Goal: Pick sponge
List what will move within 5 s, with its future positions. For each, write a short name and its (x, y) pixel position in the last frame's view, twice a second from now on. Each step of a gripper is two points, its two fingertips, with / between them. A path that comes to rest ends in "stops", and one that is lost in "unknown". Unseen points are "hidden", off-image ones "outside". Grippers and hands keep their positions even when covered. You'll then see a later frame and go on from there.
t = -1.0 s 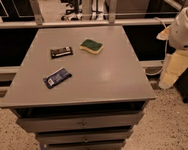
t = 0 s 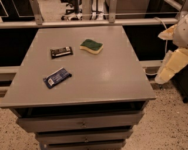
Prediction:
robot gripper: (157, 81)/(159, 36) (147, 74)/(156, 33) (136, 66)/(154, 30) (128, 62)/(151, 29) (124, 62)/(145, 32) (119, 63)/(138, 35) (112, 65)/(130, 38) (106, 64)/(122, 40) (101, 60)/(117, 38) (97, 58)/(113, 38) (93, 57)/(108, 38)

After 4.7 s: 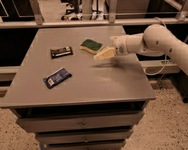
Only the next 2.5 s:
green and yellow sponge: (92, 47) (92, 47) (92, 46) (91, 46) (91, 45) (90, 40)
robot gripper: (95, 58)/(110, 38) (92, 57)/(107, 38) (91, 55)/(103, 38) (90, 52)/(100, 39) (90, 49)/(96, 40) (89, 44)/(95, 35)

